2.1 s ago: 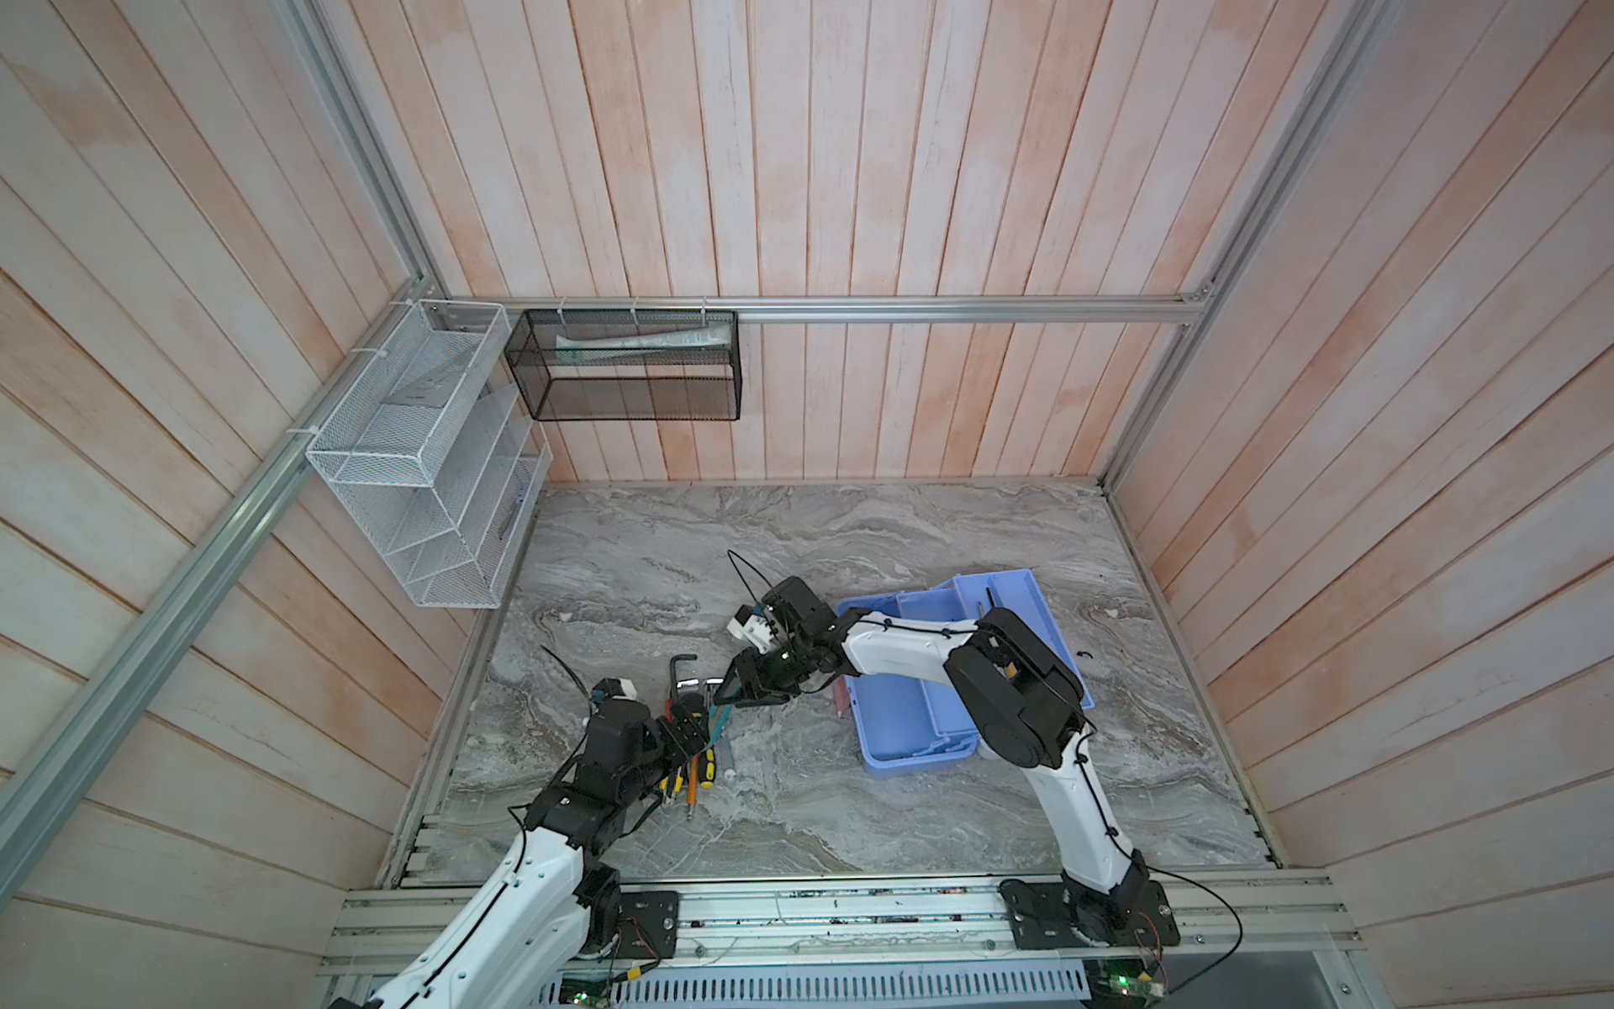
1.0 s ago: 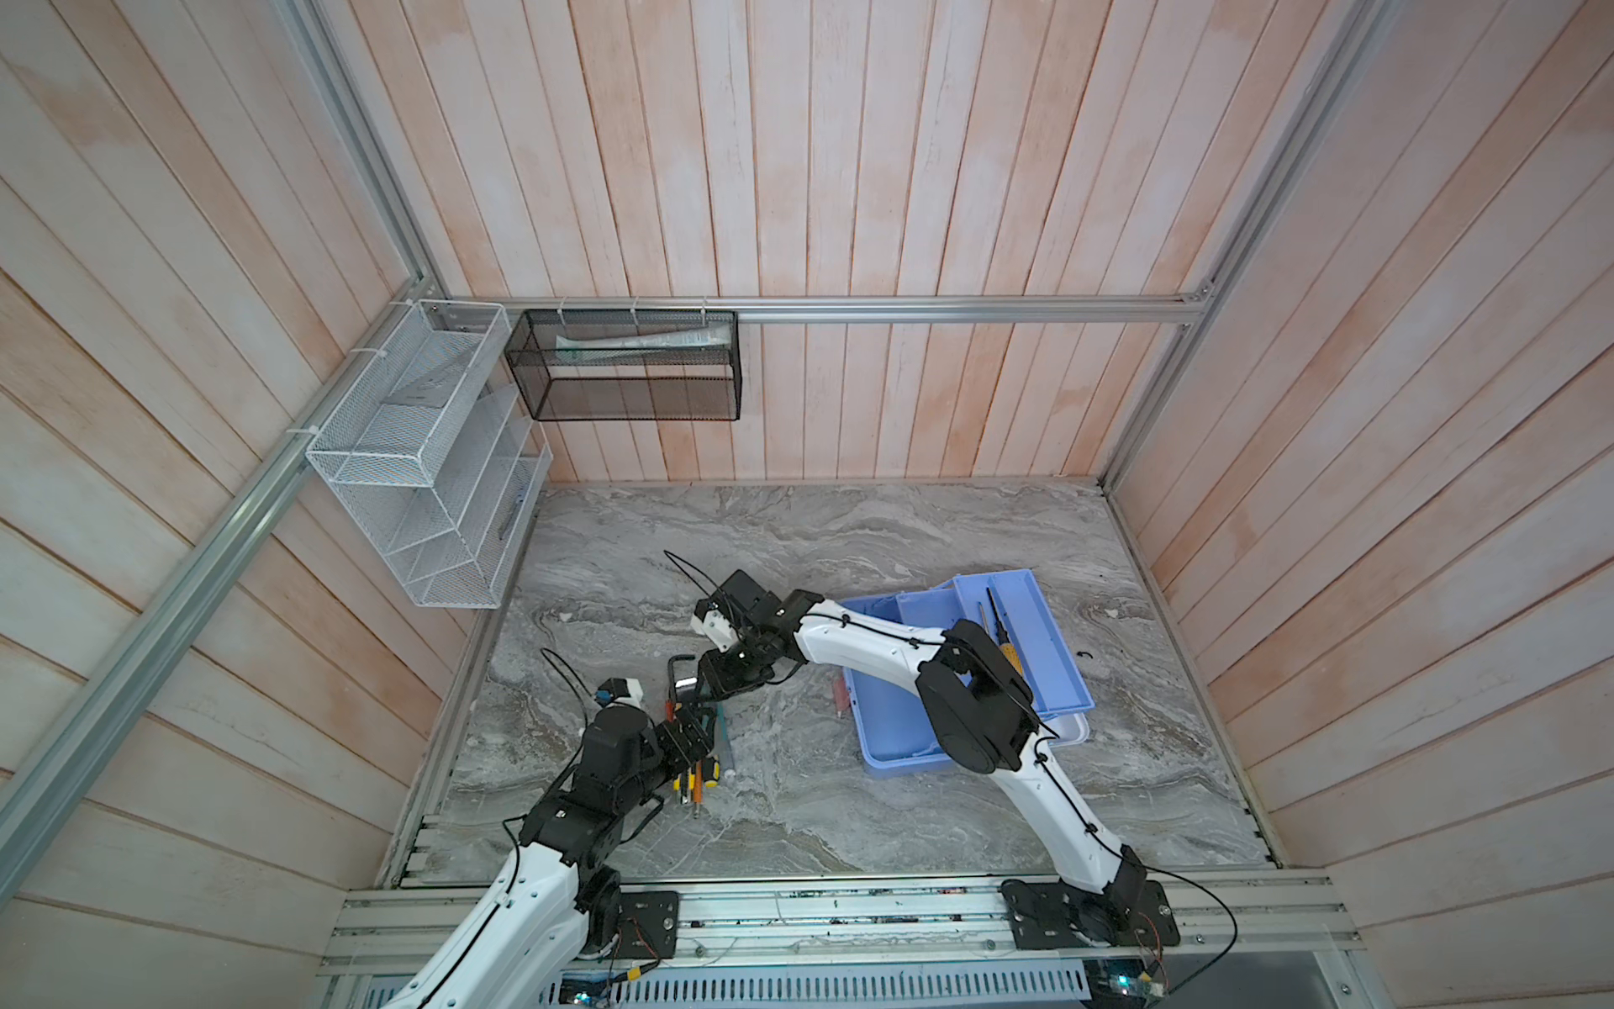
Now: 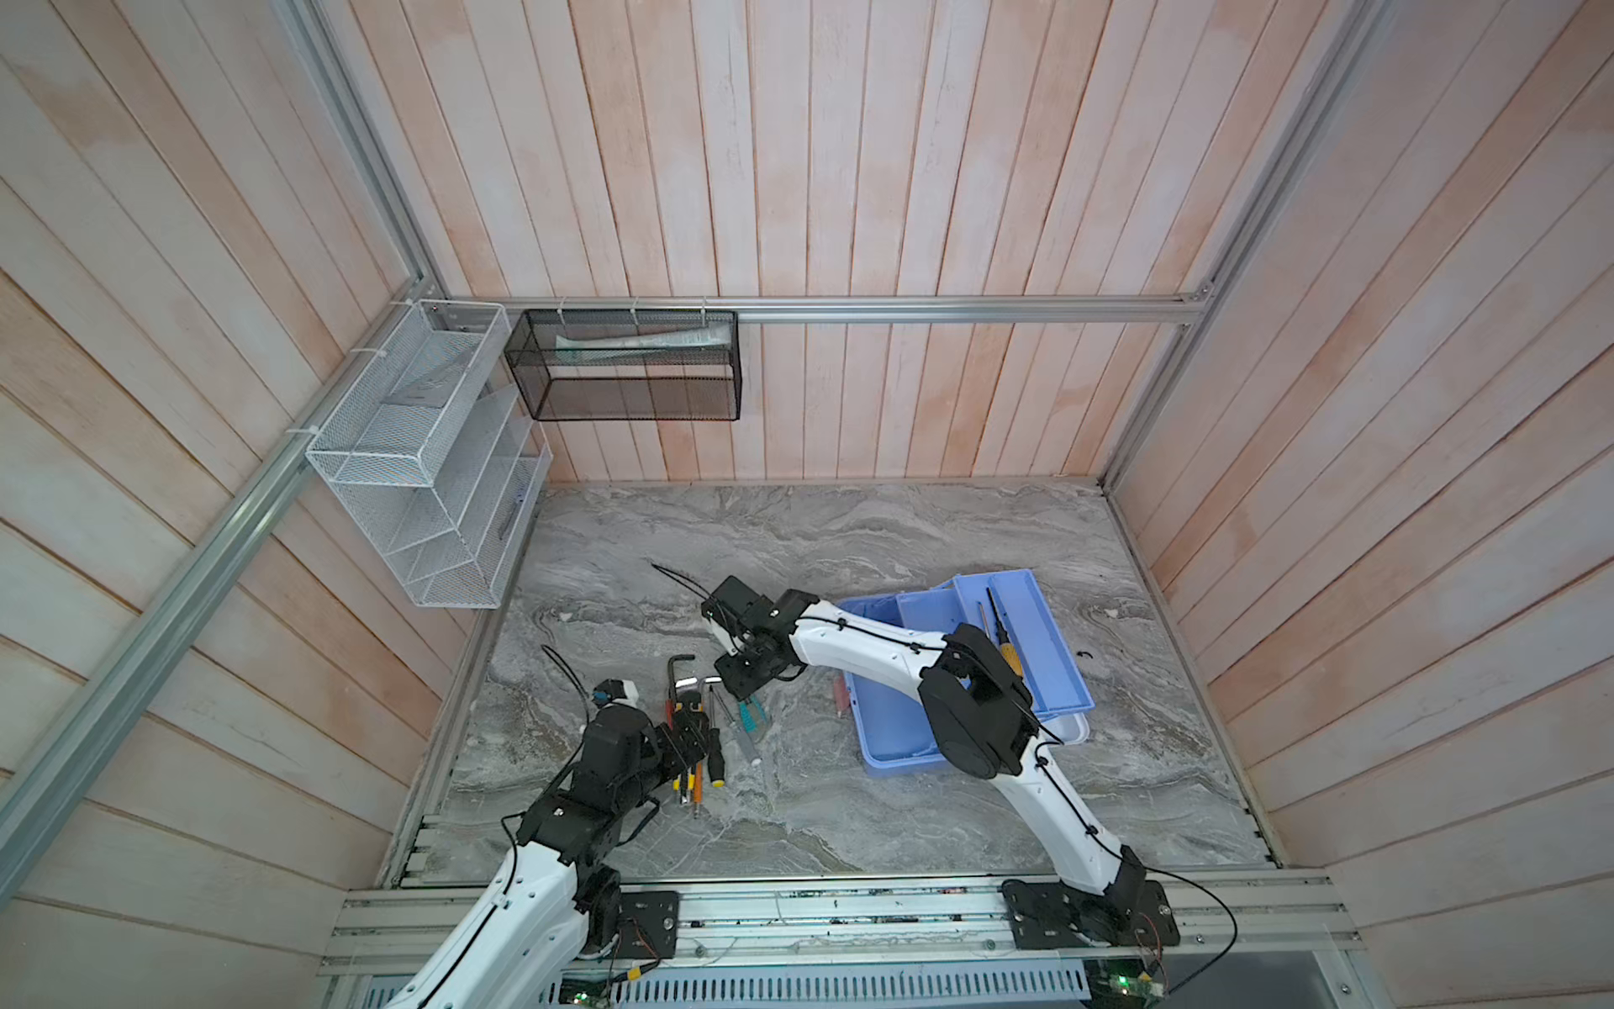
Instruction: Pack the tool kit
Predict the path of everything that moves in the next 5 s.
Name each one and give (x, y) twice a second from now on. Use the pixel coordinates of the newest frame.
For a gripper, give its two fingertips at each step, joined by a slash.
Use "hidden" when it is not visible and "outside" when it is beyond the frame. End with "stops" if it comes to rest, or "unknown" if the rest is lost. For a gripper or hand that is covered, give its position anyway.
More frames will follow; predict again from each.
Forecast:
teal utility knife: (741, 704) (748, 702) (756, 700) (780, 690) (849, 657) (896, 654) (931, 667) stops
robot's right gripper: (727, 688)/(748, 674) (735, 690)/(756, 673) (735, 690)/(746, 681) (758, 683)/(769, 675) (823, 624)/(836, 618) (919, 625)/(933, 623) (924, 642)/(942, 641) (883, 624)/(914, 618) (747, 715)/(771, 699) (726, 732)/(748, 717) (730, 726)/(744, 717)

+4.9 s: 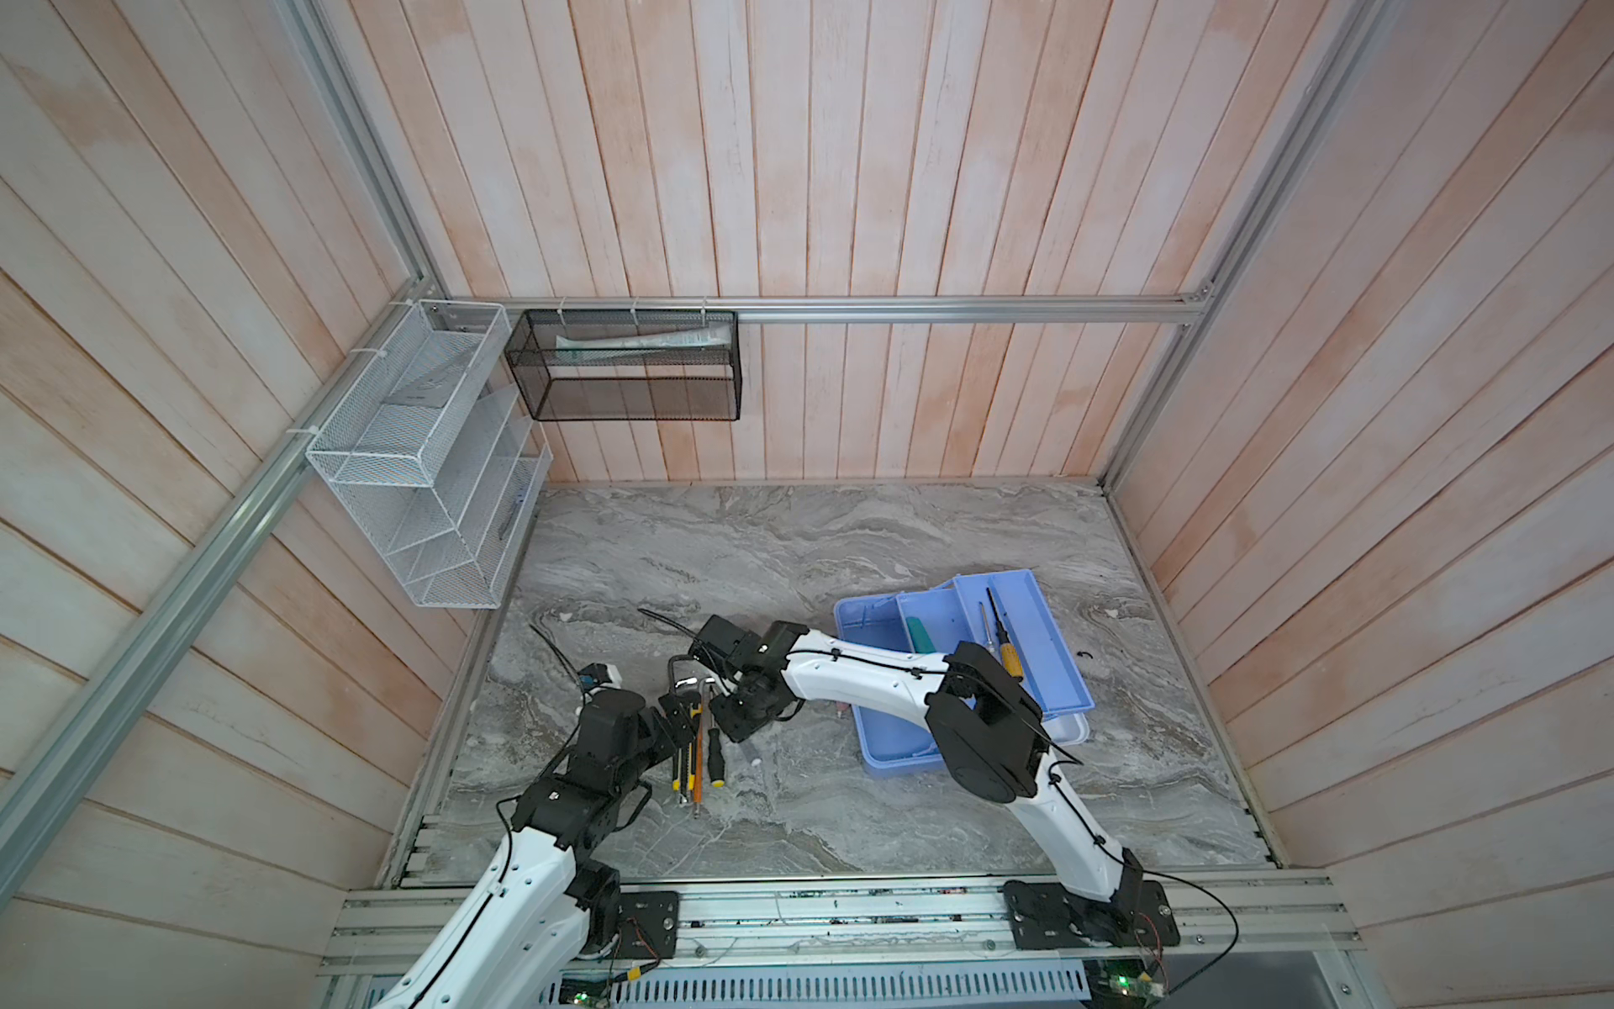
small clear screwdriver: (759, 752) (759, 744) (797, 684) (868, 638) (991, 628) (1029, 638) stops
robot's right gripper: (728, 730)/(745, 719) (744, 717)/(748, 714) (778, 665)/(782, 663) (850, 613)/(855, 611) (988, 596)/(994, 595) (1034, 632)/(1039, 632) (1015, 618)/(1040, 615) (784, 646)/(805, 638) (705, 718)/(725, 707) (705, 740)/(724, 726) (709, 745)/(722, 735)

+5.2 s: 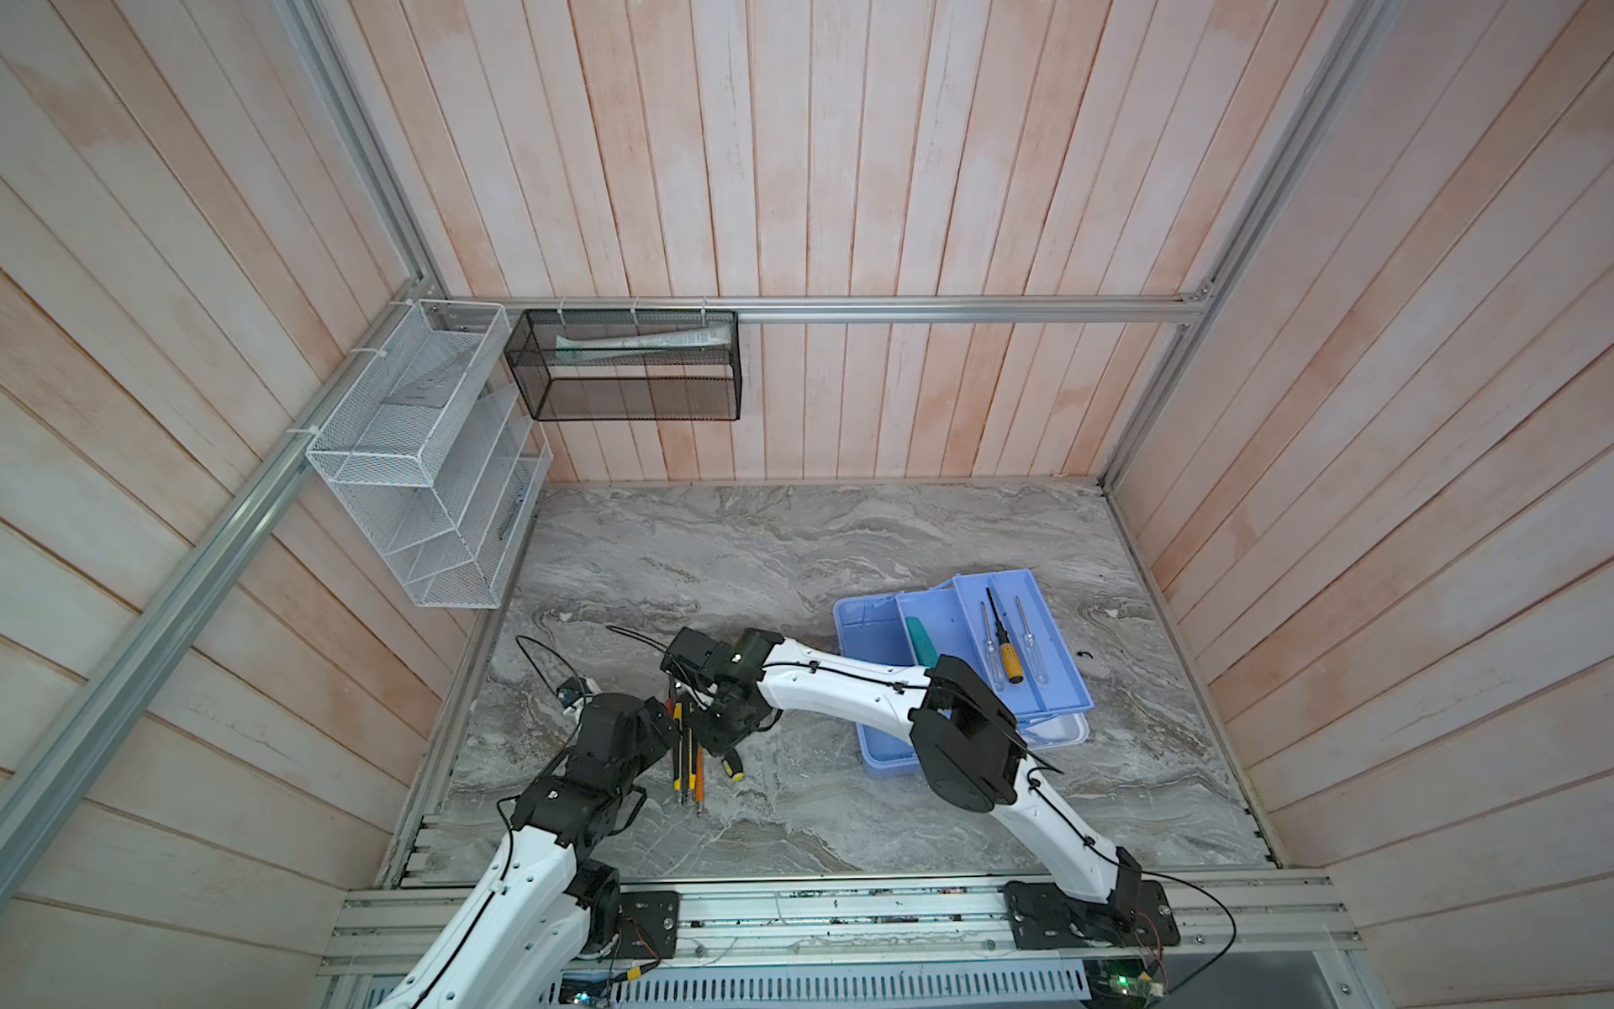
black-handled screwdriver: (724, 739) (734, 738) (739, 737) (740, 734) (778, 695) (917, 628) (1021, 622) (1046, 634) (1042, 634) (1039, 633) hidden
robot's left gripper: (612, 748)/(664, 710) (613, 748)/(665, 710) (615, 747)/(667, 709) (615, 747)/(667, 709) (627, 738)/(680, 704) (651, 732)/(700, 702) (664, 720)/(715, 693) (676, 723)/(727, 698) stops
robot's right gripper: (716, 742)/(724, 735) (722, 730)/(742, 716) (724, 733)/(744, 718) (728, 740)/(740, 731) (762, 711)/(768, 707) (905, 595)/(911, 593) (1043, 607)/(1051, 607) (1043, 631)/(1054, 630) (1031, 624)/(1054, 621) (963, 598)/(986, 595) (842, 622)/(861, 616)

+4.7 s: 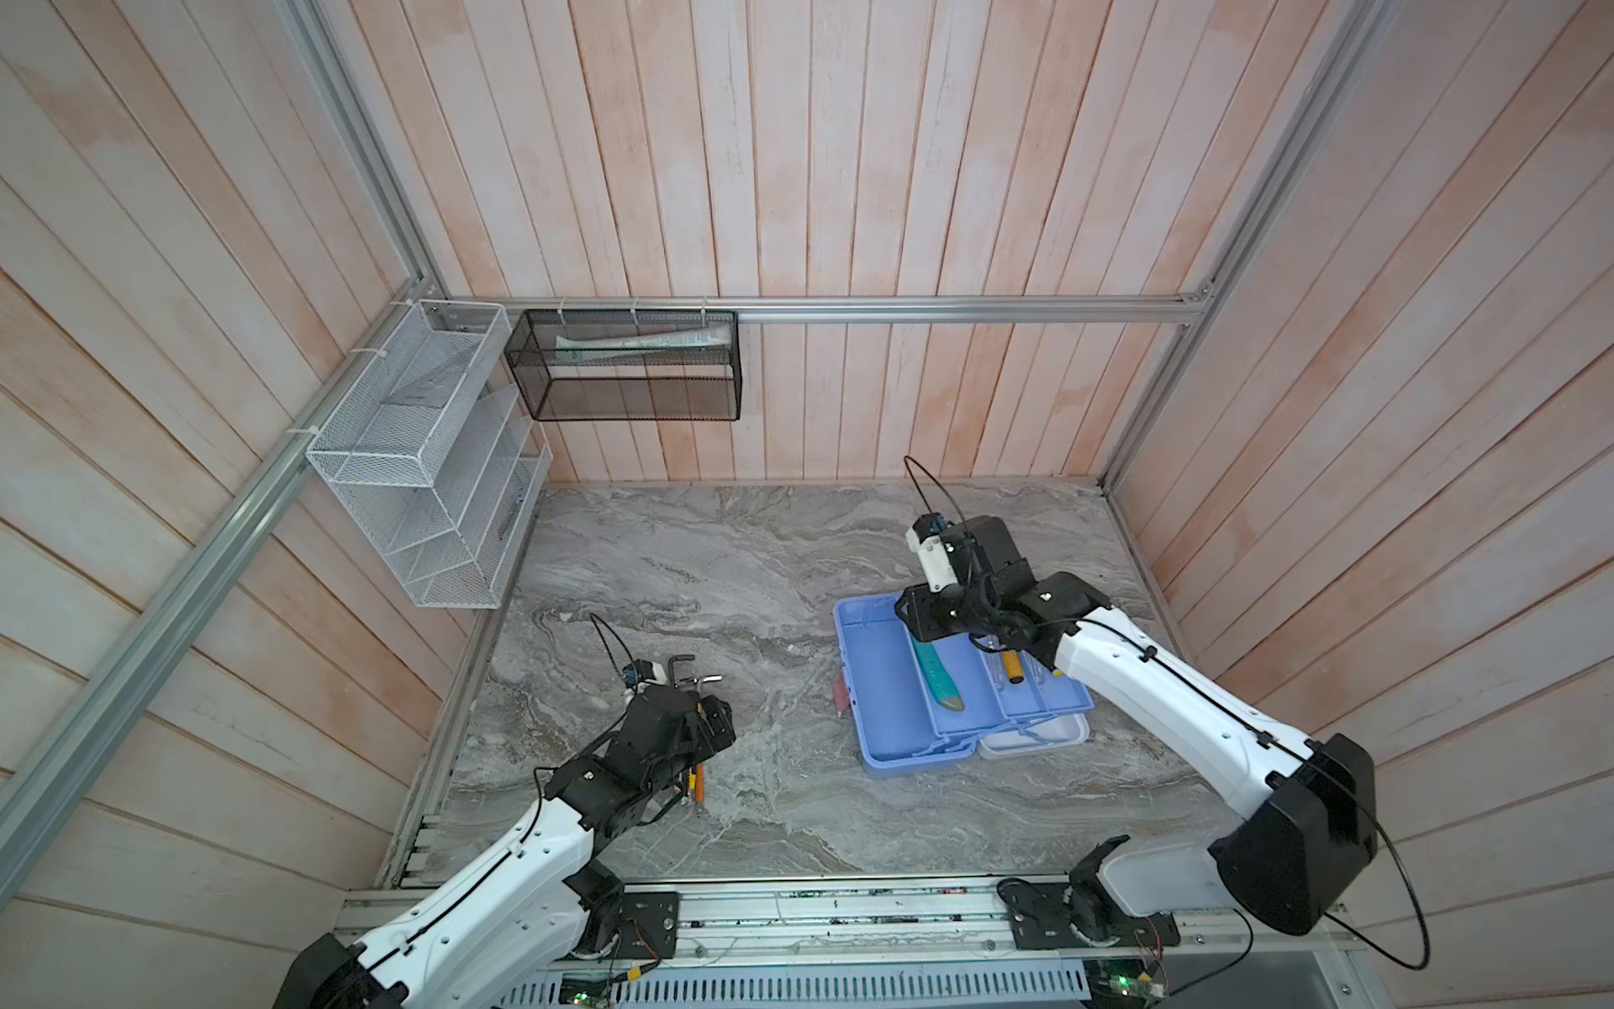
yellow and black utility knife: (691, 754) (691, 756) (714, 758) (717, 753) (720, 747) (726, 744) (747, 734) (751, 730) (786, 700) (882, 651) (949, 648)
robot's left gripper: (674, 735)/(728, 709) (694, 727)/(746, 704) (719, 725)/(771, 704) (640, 728)/(690, 691) (633, 752)/(681, 712) stops
robot's right gripper: (896, 608)/(917, 603) (836, 624)/(854, 618) (828, 642)/(846, 636) (737, 709)/(760, 695) (706, 729)/(733, 710) (701, 728)/(728, 707) (730, 738)/(757, 716) (730, 734)/(746, 719) (759, 694)/(774, 683) (852, 619)/(870, 614) (940, 635)/(959, 632)

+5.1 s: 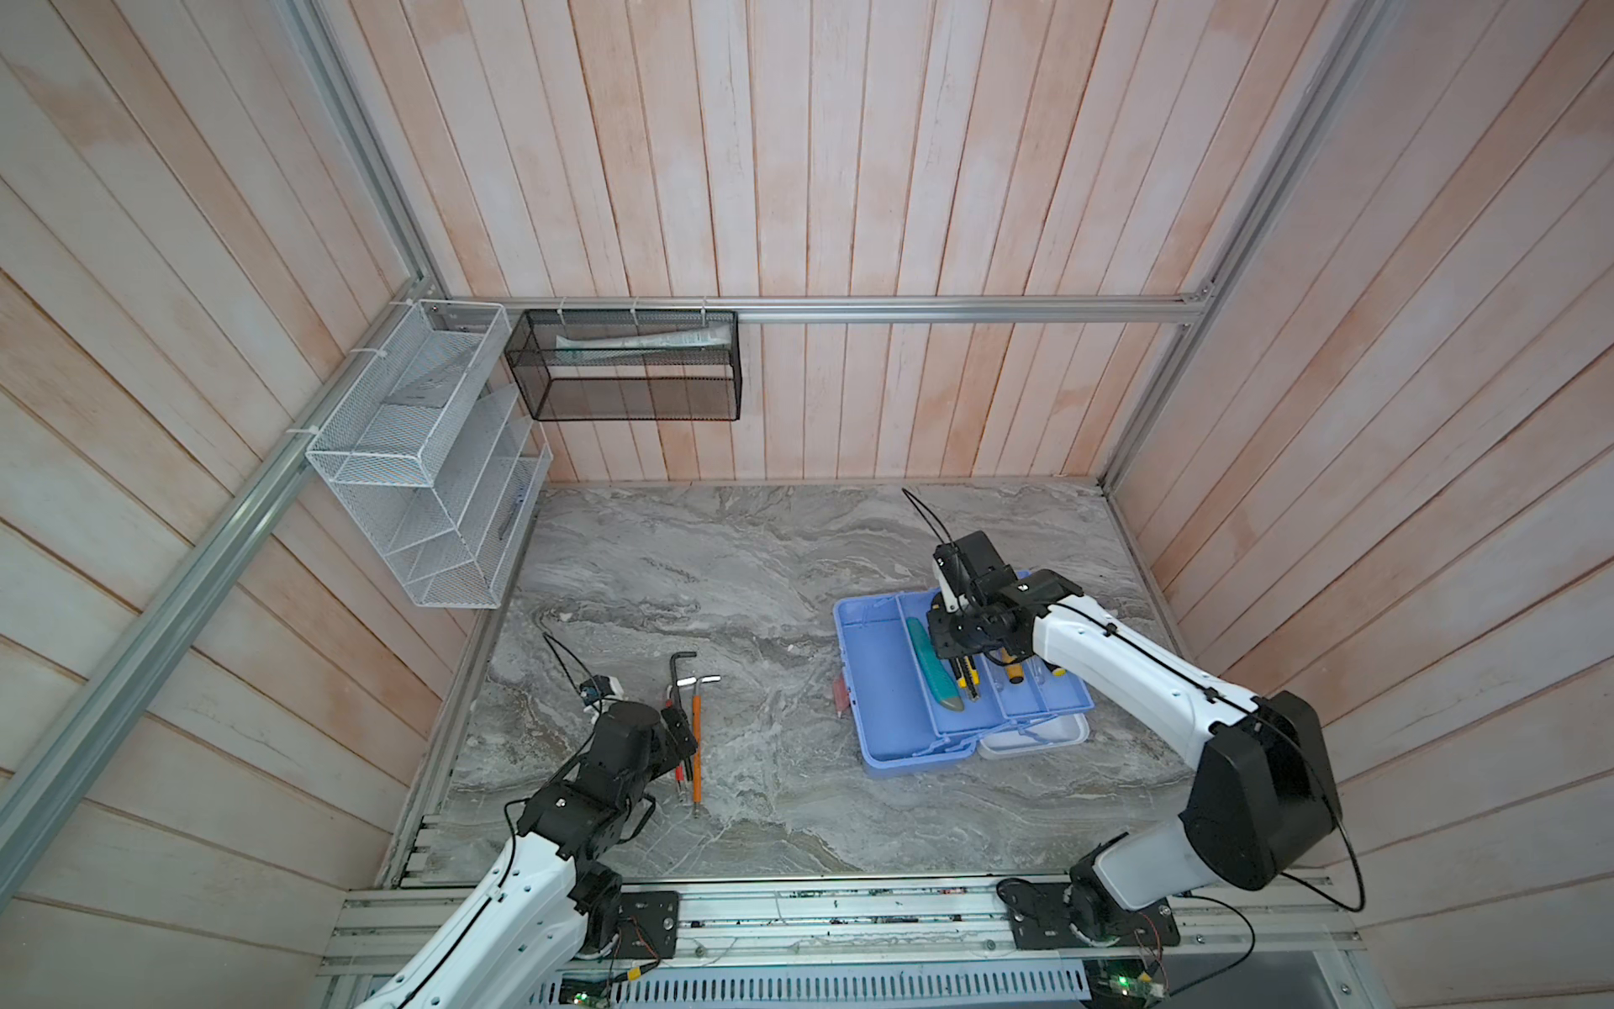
orange hex wrench: (699, 744) (699, 744) (699, 744) (701, 745) (704, 747) (704, 747) (704, 747) (706, 744) (730, 735) (763, 718) (796, 682)
robot's left gripper: (627, 745)/(682, 715) (634, 738)/(689, 709) (657, 733)/(711, 706) (691, 730)/(743, 709) (675, 708)/(728, 680) (628, 742)/(679, 702) (622, 755)/(672, 714) (623, 762)/(673, 721) (627, 763)/(676, 722) (644, 751)/(695, 716) (657, 743)/(708, 711)
robot's right gripper: (939, 637)/(958, 633) (931, 638)/(961, 631) (863, 622)/(891, 613) (846, 634)/(873, 626) (787, 679)/(812, 667) (704, 706)/(723, 694) (691, 713)/(710, 701) (694, 714)/(707, 704) (707, 711)/(709, 709) (745, 699)/(747, 698) (775, 642)/(776, 641)

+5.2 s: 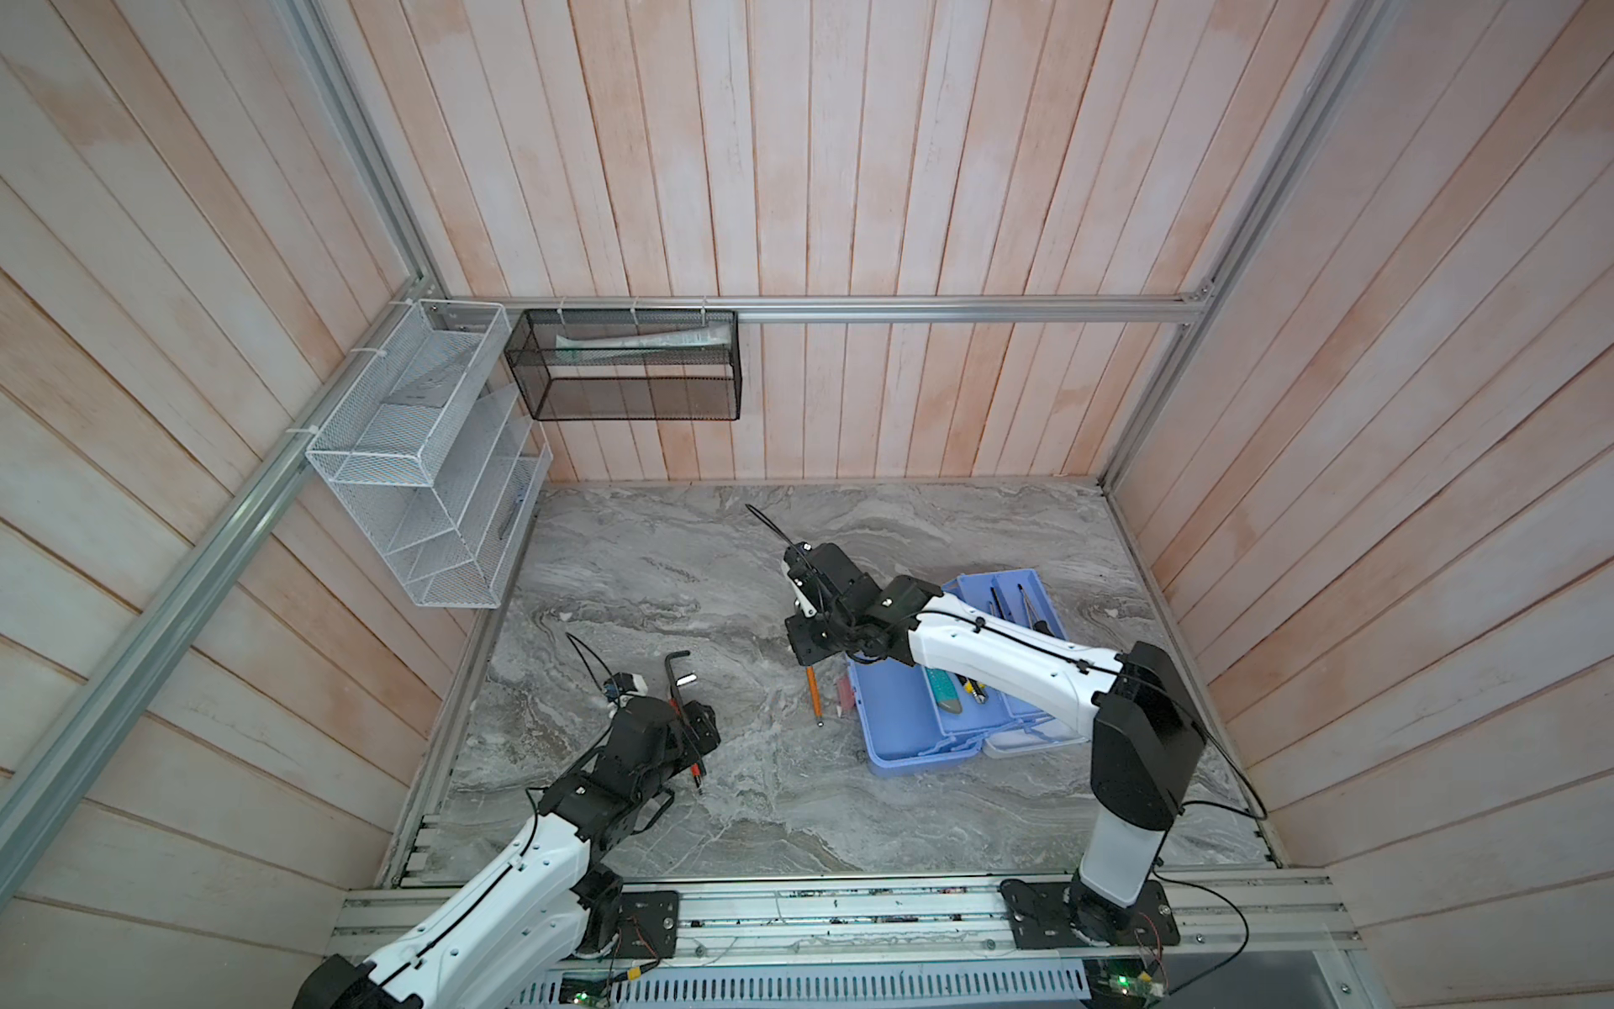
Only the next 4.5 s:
orange hex wrench: (807, 663) (759, 699) (754, 696) (756, 694) (762, 691) (796, 658) (864, 660) (892, 685) stops
robot's right gripper: (798, 633)/(800, 632) (781, 664)/(782, 664) (738, 701)/(753, 686) (746, 699)/(758, 685) (750, 692)/(752, 690) (778, 653)/(780, 652) (868, 625)/(870, 625) (888, 664)/(890, 664) stops

